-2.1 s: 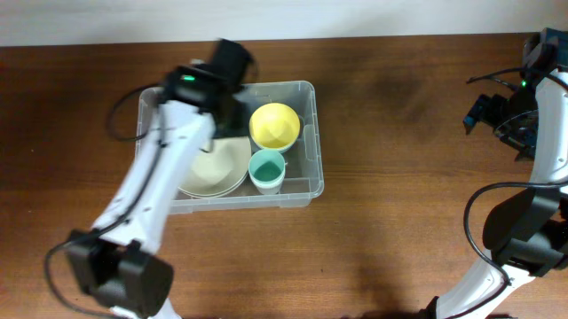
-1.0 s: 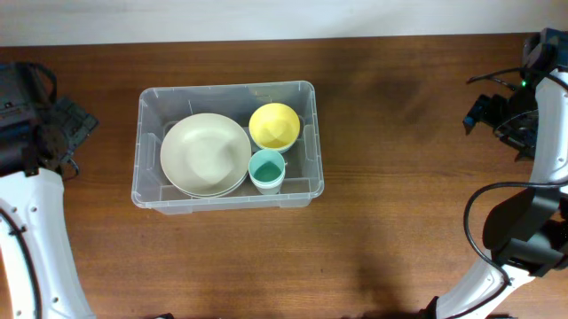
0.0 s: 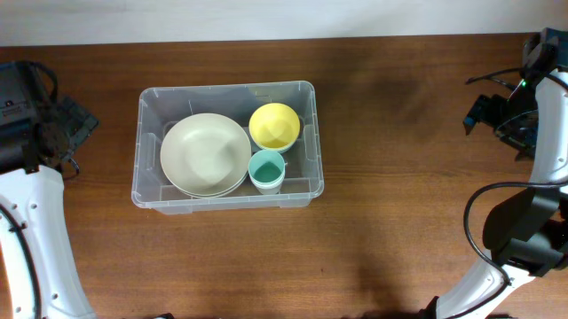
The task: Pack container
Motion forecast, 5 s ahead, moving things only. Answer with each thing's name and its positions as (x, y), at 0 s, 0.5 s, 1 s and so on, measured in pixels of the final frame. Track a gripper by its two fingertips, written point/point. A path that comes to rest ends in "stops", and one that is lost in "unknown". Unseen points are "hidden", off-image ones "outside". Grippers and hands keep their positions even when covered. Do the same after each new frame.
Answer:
robot's right gripper: (468, 134)/(513, 156) (467, 109)/(510, 130) (462, 54)/(520, 72) (461, 85)/(526, 89) (428, 182)/(489, 170) (412, 196)/(473, 178) (410, 200)/(471, 181) (397, 194)/(451, 176) (388, 196)/(438, 179) (381, 202)/(427, 186) (379, 205)/(424, 188)

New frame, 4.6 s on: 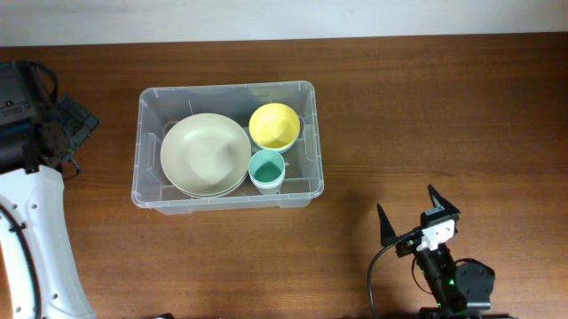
robot's left gripper: (37, 163)/(77, 122) (37, 163)/(77, 122) (37, 163)/(77, 122) (37, 163)/(77, 122) (37, 163)/(77, 122) (37, 163)/(77, 122) (37, 163)/(77, 122) (39, 165)/(78, 123) (80, 110)/(125, 82) (110, 118)/(166, 114) (107, 178)/(166, 174)

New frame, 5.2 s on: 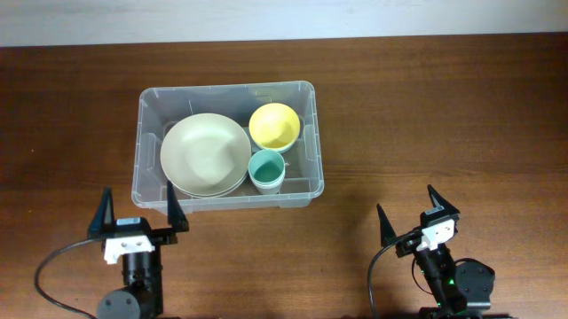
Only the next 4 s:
robot's left gripper: (110, 187)/(168, 182) (124, 192)/(180, 191) (143, 200)/(193, 204) stops

